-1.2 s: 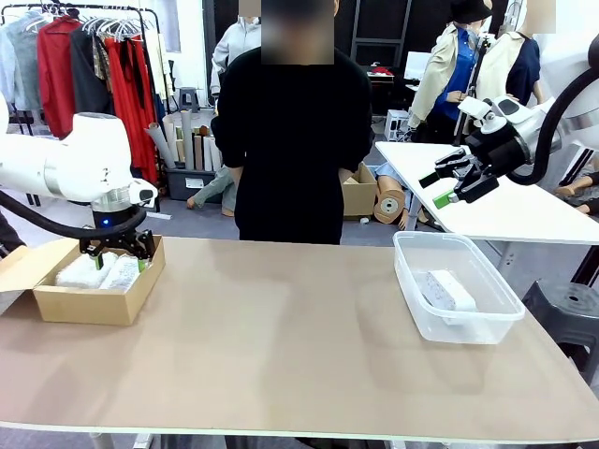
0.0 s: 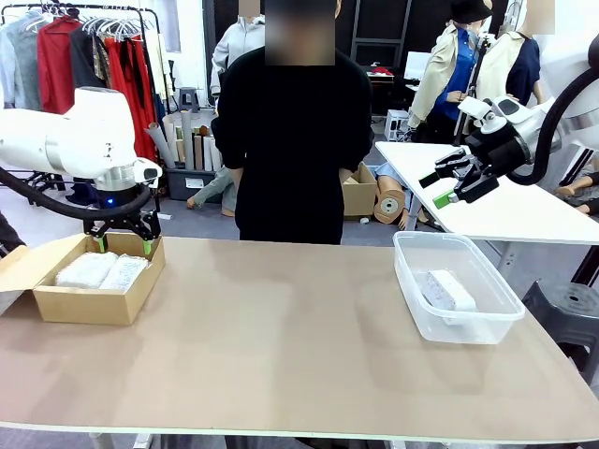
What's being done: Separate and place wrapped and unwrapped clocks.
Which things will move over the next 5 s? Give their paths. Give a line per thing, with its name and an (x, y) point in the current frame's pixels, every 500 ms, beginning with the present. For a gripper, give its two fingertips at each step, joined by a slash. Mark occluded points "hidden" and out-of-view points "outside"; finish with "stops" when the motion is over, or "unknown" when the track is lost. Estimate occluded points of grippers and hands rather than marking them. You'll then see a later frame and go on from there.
robot's left gripper: (145, 252)/(106, 249) (145, 252)/(106, 249) (146, 251)/(107, 249) (150, 230)/(113, 231) (153, 224)/(127, 232) (177, 201)/(161, 202) (184, 203)/(171, 204) (182, 210)/(179, 200) (168, 205)/(181, 189) (156, 196)/(175, 178) (153, 188)/(170, 170)

